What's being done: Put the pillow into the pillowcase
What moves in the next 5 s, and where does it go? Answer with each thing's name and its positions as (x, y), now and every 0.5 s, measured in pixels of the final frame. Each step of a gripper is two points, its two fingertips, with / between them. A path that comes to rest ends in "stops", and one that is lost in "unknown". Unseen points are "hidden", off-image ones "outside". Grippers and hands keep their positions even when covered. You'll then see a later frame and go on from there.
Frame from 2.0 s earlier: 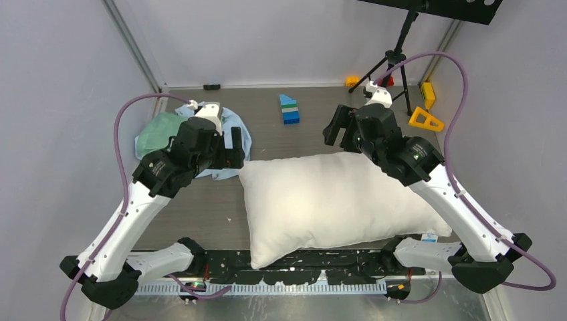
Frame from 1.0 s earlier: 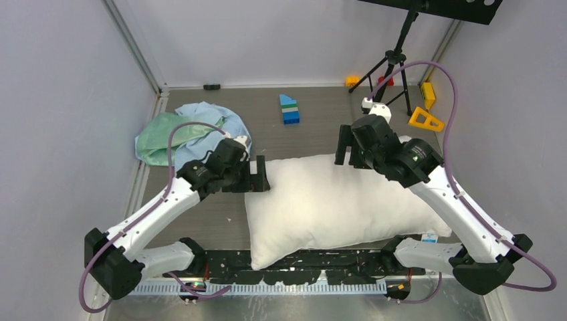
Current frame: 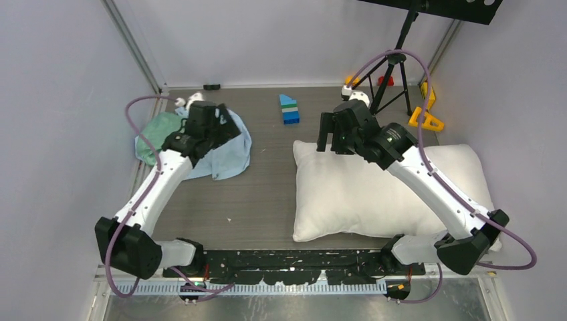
light blue and green pillowcase: (196, 141) (196, 141) (198, 140) (202, 144) (208, 148) (210, 149) (210, 149) (214, 147) (212, 129) (228, 131) (273, 149)
robot's left gripper: (217, 142)/(239, 130) (207, 173)/(218, 164) (228, 169)/(229, 168) (272, 163)/(272, 163) (230, 165)/(247, 158) (176, 190)/(190, 174) (172, 184)/(182, 172) (170, 163)/(171, 162) (166, 84)/(167, 83) (216, 128)/(217, 128) (250, 119)/(251, 118)
robot's right gripper: (319, 143)/(347, 145) (312, 146)/(338, 147) (314, 150)/(340, 151) (307, 146)/(332, 146) (274, 163)/(296, 160) (267, 180)/(287, 172) (263, 175)/(281, 168) (272, 167)/(272, 167) (287, 94)/(287, 94) (333, 51)/(333, 51) (347, 90)/(347, 90)

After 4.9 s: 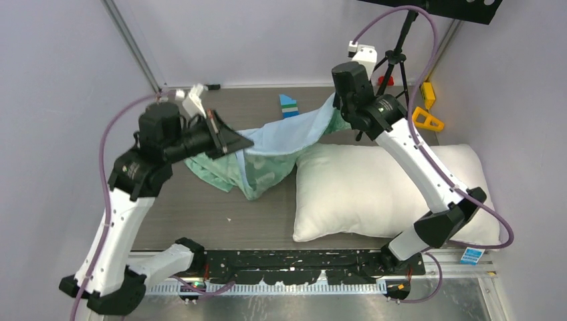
light blue and green pillowcase: (263, 154) (362, 100) (343, 107) (267, 141) (251, 150) (240, 156) (239, 157) (239, 157) (238, 142) (234, 94) (232, 107)
robot's left gripper: (251, 142)/(252, 142) outside (205, 16)/(206, 15) (192, 78)/(200, 71) (158, 65)/(184, 48) (153, 82)/(178, 66) (223, 150)/(241, 141) (241, 177)/(260, 170) (238, 166)/(243, 164) (191, 89)/(191, 88) (145, 69)/(146, 69)
robot's right gripper: (345, 94)/(345, 94) outside (325, 40)/(325, 40) (222, 116)/(222, 116) (200, 126)/(200, 126) (187, 150)/(204, 150) (270, 136)/(289, 135) (297, 173)/(311, 171) (291, 167)/(297, 166) (291, 94)/(291, 94) (257, 120)/(258, 120)

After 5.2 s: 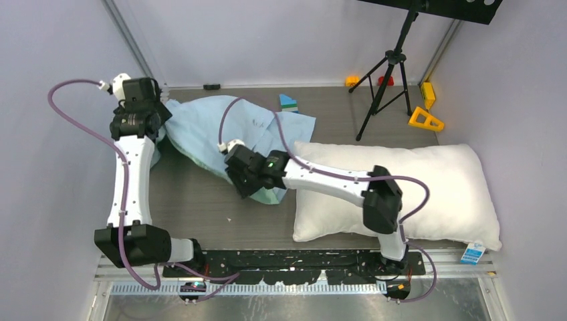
white pillow: (395, 192) (395, 192) (395, 192) (396, 188) (386, 184) (376, 179) (371, 179) (371, 178) (373, 159) (331, 149) (340, 170)
light blue and green pillowcase: (232, 143) (209, 158) (209, 158) (209, 158) (210, 162) (211, 166) stops
robot's left gripper: (145, 126)/(160, 115) (205, 134)/(226, 126) (256, 179)/(276, 175) (269, 191)/(272, 190) (274, 210)/(275, 210) (256, 237)/(270, 238) (232, 184)/(255, 179) (237, 164)/(258, 159) (247, 166)/(255, 165) (253, 161)/(254, 160) (246, 153)/(250, 152)
robot's right gripper: (240, 191)/(247, 186) (266, 156)/(289, 148) (307, 172)/(330, 163) (326, 161)/(327, 161) (338, 110)/(340, 110) (311, 136)/(313, 136) (287, 115)/(312, 111) (299, 152)/(304, 149) (341, 102)/(342, 102) (333, 80)/(335, 80) (295, 119)/(296, 119)

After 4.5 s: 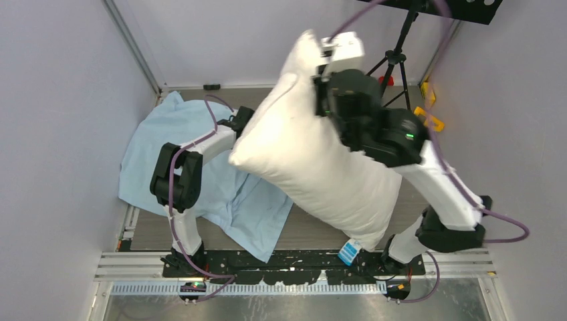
white pillow: (323, 150) (342, 172) (343, 172) (344, 171) (332, 181) (322, 178) (347, 162) (338, 172) (328, 182) (323, 181) (321, 167)
robot's left gripper: (253, 160)/(254, 160) (246, 153)/(251, 152) (248, 156)/(259, 153) (251, 159)/(252, 159) (243, 146)/(244, 145) (236, 143)/(237, 143) (241, 156)/(253, 152) (242, 155)/(244, 155) (234, 141)/(234, 141) (232, 130)/(233, 130) (237, 164)/(237, 164)
robot's right gripper: (320, 83)/(322, 83) (296, 121)/(297, 121) (298, 123)/(299, 124) (296, 125)/(297, 125) (277, 137)/(278, 137) (262, 136)/(263, 136) (300, 108)/(301, 109) (283, 123)/(284, 123) (260, 153)/(261, 153) (252, 159)/(253, 159) (255, 129)/(256, 129)

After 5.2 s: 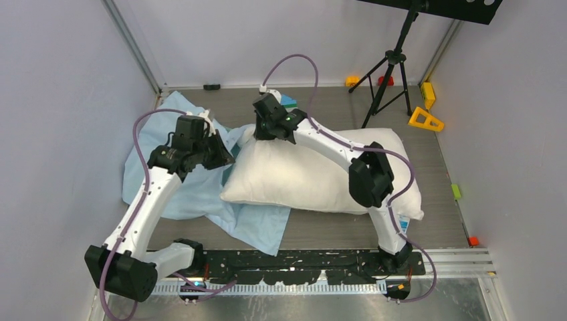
white pillow: (321, 170) (325, 171) (325, 171) (331, 174) (333, 176) (333, 177) (329, 177) (326, 178) stops
robot's left gripper: (234, 161)/(235, 161) (236, 164)/(237, 164) (238, 165)/(238, 164) (245, 153)/(246, 152) (259, 154)/(260, 153) (254, 174)/(255, 174) (260, 146)/(260, 146) (257, 173)/(260, 171) (233, 130)/(252, 123) (226, 135)/(241, 132) (233, 135)/(234, 134)
robot's right gripper: (258, 135)/(259, 135) (267, 122)/(268, 122) (268, 122)/(270, 123) (272, 124)/(273, 124) (268, 138)/(270, 139) (263, 134)/(279, 136) (276, 163)/(276, 163) (260, 173)/(261, 173) (254, 177)/(254, 177) stops

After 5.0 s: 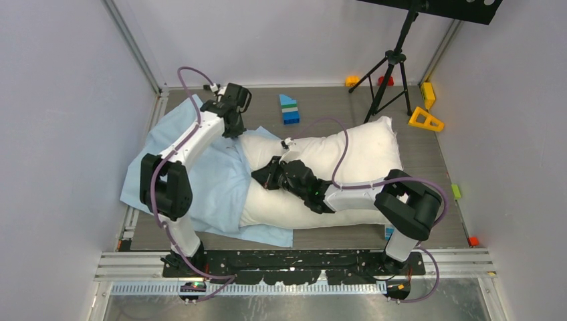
light blue and green pillowcase: (206, 176) (206, 176) (206, 176) (208, 175) (210, 171) (210, 168) (207, 168) (207, 167) (206, 164) (206, 161) (206, 159)
robot's left gripper: (233, 135)/(235, 134) (227, 141)/(240, 137) (234, 131)/(235, 131) (263, 117)/(264, 117) (275, 142)/(278, 141) (250, 133)/(268, 128) (239, 180)/(255, 179) (231, 184)/(242, 183) (240, 175)/(241, 175) (246, 178)/(252, 179) (220, 177)/(238, 176)
robot's right gripper: (253, 176)/(253, 176) (253, 176)/(253, 176) (252, 178)/(252, 178) (252, 177)/(252, 177) (264, 154)/(264, 154) (265, 160)/(277, 159) (275, 185)/(294, 172) (276, 180)/(289, 171) (281, 165)/(281, 165) (274, 159)/(274, 159) (273, 158)/(273, 158)

